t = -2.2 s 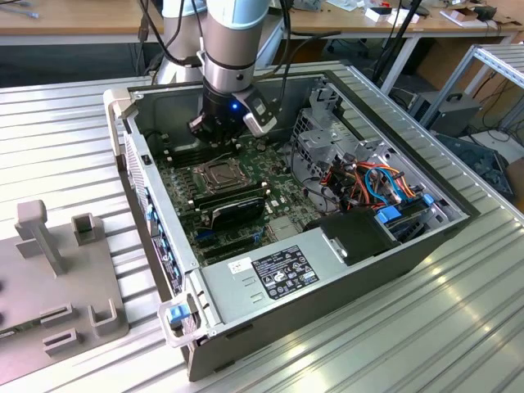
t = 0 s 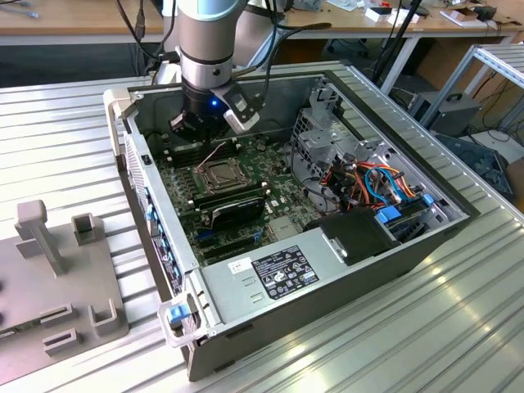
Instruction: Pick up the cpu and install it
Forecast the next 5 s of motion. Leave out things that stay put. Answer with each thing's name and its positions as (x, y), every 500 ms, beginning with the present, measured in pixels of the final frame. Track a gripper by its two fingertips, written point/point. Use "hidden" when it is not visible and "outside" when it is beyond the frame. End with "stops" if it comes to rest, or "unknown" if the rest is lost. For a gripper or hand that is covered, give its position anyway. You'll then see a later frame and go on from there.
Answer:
gripper: (206, 148)/(206, 148) (206, 147)/(206, 147) (207, 148)/(207, 149) (208, 150)/(208, 150) (213, 152)/(212, 152) stops

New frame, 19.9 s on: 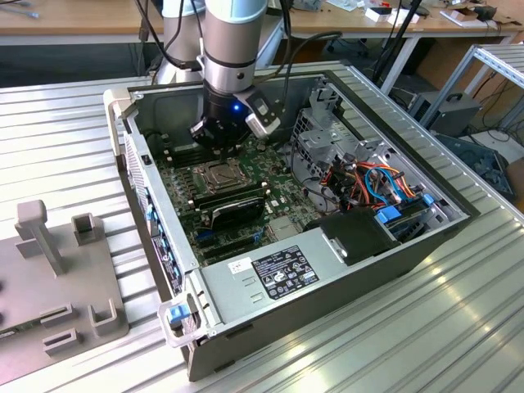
gripper: (222, 158)/(222, 158) (223, 163)/(223, 163) (225, 167)/(225, 167) (226, 168)/(226, 168) (226, 167)/(226, 167) (227, 164)/(226, 165) stops

